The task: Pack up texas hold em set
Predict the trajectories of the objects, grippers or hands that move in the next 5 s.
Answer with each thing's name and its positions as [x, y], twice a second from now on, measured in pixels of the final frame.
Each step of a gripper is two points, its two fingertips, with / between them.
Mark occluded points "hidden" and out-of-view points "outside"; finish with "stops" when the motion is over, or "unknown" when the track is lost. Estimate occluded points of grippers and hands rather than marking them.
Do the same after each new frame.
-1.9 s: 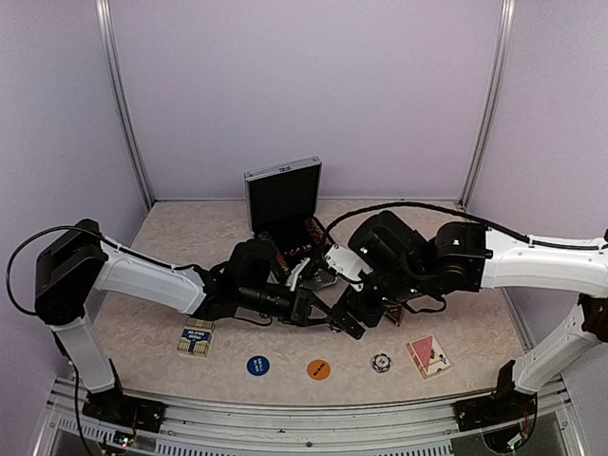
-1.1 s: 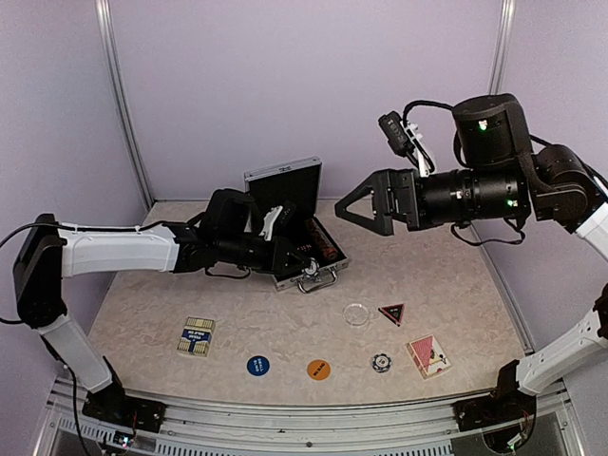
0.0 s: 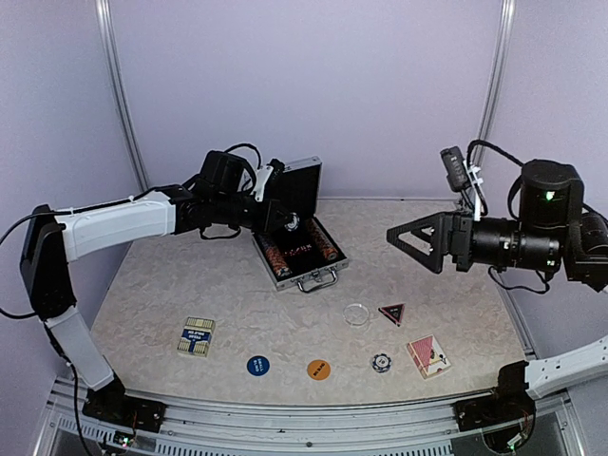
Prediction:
black and white poker chip: [291, 221] [284, 252] [284, 263] [283, 269] hidden hidden hidden [283, 271] hidden hidden [282, 272]
robot's left gripper: [290, 219]/[291, 219] [285, 252]/[285, 252] [284, 262]/[284, 263] [286, 263]/[286, 264] [289, 266]/[290, 266] [286, 271]/[286, 272] [286, 270]/[286, 271] [284, 265]/[285, 265] [283, 270]/[284, 271] [275, 260]/[287, 276] [284, 229]/[306, 251]
robot's right gripper: [387, 234]/[411, 229] [355, 295]/[387, 277] [347, 300]/[379, 282] [348, 303]/[379, 286] [349, 303]/[380, 287] [349, 304]/[379, 287] [348, 304]/[378, 287] [348, 303]/[378, 286] [348, 302]/[378, 285] [349, 301]/[380, 284] [363, 283]/[397, 265]

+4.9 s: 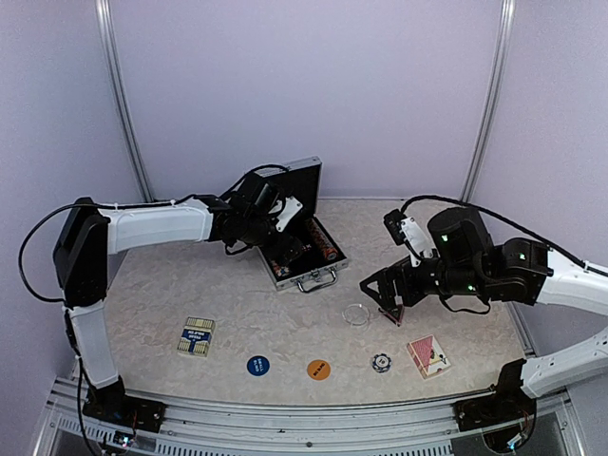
robot's left gripper: [278, 232]/[301, 254] [300, 248]/[330, 270] [269, 246]/[308, 256] [253, 253]/[293, 259] [247, 250]/[287, 254] [242, 253]/[282, 256] [240, 258]/[279, 257] [271, 274]/[303, 271] [323, 295]/[345, 290] [348, 307]/[363, 302] [358, 314]/[369, 312]
robot's right gripper: [362, 285]/[396, 267] [373, 317]/[399, 297] [370, 372]/[394, 350] [370, 376]/[390, 358] [370, 378]/[387, 363] [373, 375]/[384, 364] [371, 368]/[382, 357] [359, 337]/[371, 326] [361, 327]/[373, 315] stops

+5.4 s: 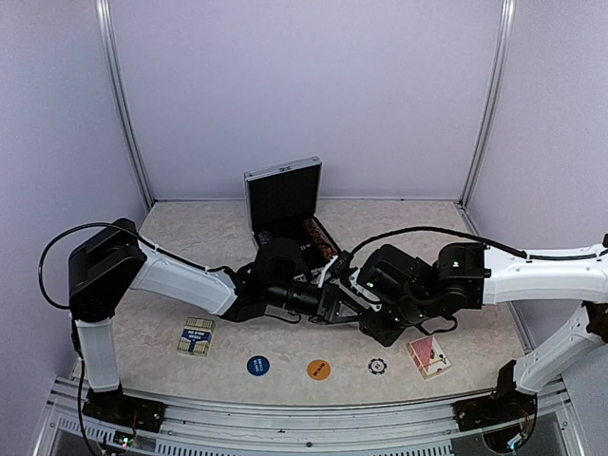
black and white poker chip: hidden [365, 279] [351, 269] [336, 258] [332, 253] [328, 245] [328, 244] [332, 248] stops
robot's left gripper: [366, 316]/[366, 316] [361, 284]/[363, 284] [342, 234]/[345, 235] [333, 255]/[335, 257] [332, 254]/[334, 256] [327, 242]/[329, 244] [326, 240]/[329, 242] [331, 244]/[333, 245] [332, 244]/[334, 245] [332, 247]/[334, 249] [331, 250]/[333, 252]
robot's right gripper: [363, 329]/[375, 317] [360, 316]/[395, 286] [374, 308]/[410, 283] [375, 313]/[410, 288] [372, 318]/[406, 293] stops

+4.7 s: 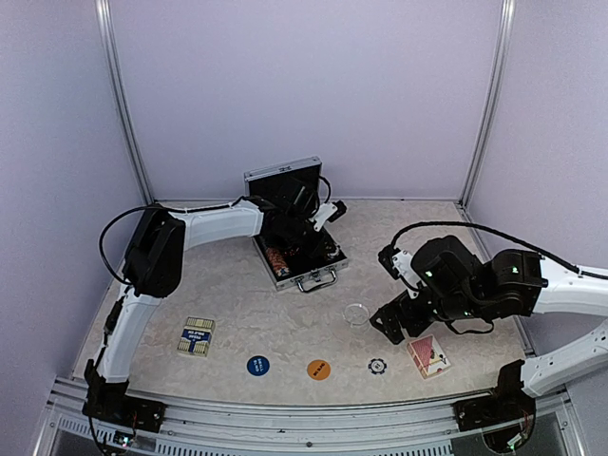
robot's left gripper: [331, 248]/[334, 250] [331, 253]/[333, 255] [332, 253]/[336, 257] [331, 252]/[339, 261] [315, 234]/[325, 243] [310, 227]/[328, 240] [296, 233]/[332, 246] [270, 258]/[308, 266] [268, 259]/[307, 265] [269, 266]/[307, 270] [298, 309]/[328, 313]
robot's right gripper: [372, 320]/[406, 295] [371, 321]/[405, 295] [371, 320]/[404, 295] [369, 321]/[402, 296] [368, 324]/[401, 298] [362, 344]/[393, 318] [367, 371]/[393, 345] [369, 376]/[391, 354] [369, 374]/[382, 360] [368, 364]/[378, 354] [365, 342]/[375, 331]

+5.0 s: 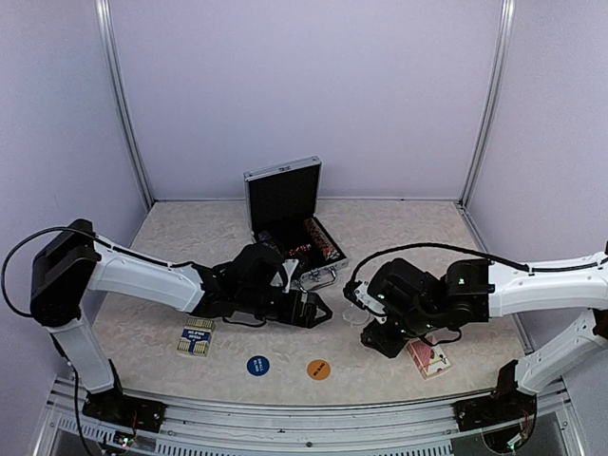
blue small blind button: [257, 365] [222, 369] [210, 370] stops
orange big blind button: [318, 370] [276, 352] stops
robot's left gripper: [301, 311]/[331, 315] [330, 318]/[351, 319] [315, 313]/[339, 314] [276, 288]/[303, 288] [263, 297]/[292, 297] [263, 296]/[291, 297] [263, 297]/[292, 297] [284, 323]/[309, 323] [324, 334]/[340, 335] [337, 345]/[348, 346] [344, 348]/[351, 349]
robot's right gripper: [364, 341]/[374, 330] [365, 337]/[374, 328] [353, 366]/[370, 341] [343, 422]/[361, 379] [340, 433]/[354, 397] [342, 431]/[352, 407] [344, 426]/[350, 410] [341, 391]/[349, 375] [345, 364]/[354, 348] [349, 358]/[358, 342] [350, 356]/[360, 341]

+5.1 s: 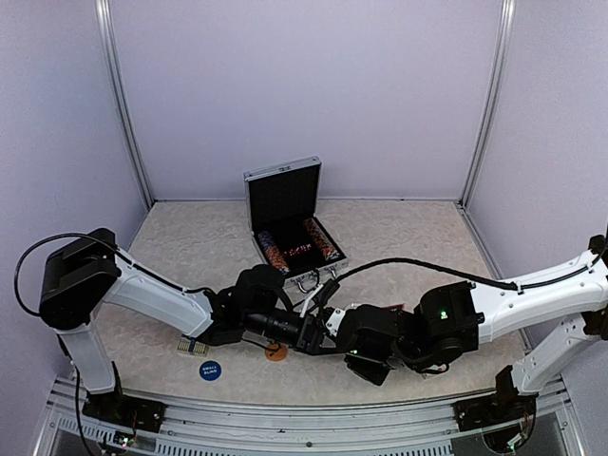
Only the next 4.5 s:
black and white poker chip: hidden hidden [361, 229] [349, 240] [332, 255] [332, 254] hidden hidden hidden [333, 256]
robot's left gripper: [345, 348]/[351, 348] [350, 348]/[350, 348] [350, 274]/[350, 274] [341, 250]/[342, 251] [329, 253]/[329, 253] [331, 251]/[331, 251] [330, 258]/[330, 258] [327, 254]/[334, 261] [317, 246]/[330, 258] [314, 233]/[329, 243]
robot's right gripper: [350, 356]/[360, 341] [348, 359]/[361, 338] [355, 336]/[389, 298] [381, 322]/[418, 292] [384, 324]/[420, 295] [383, 325]/[419, 296] [382, 327]/[418, 297] [380, 327]/[417, 297] [378, 327]/[416, 298] [386, 329]/[424, 308]

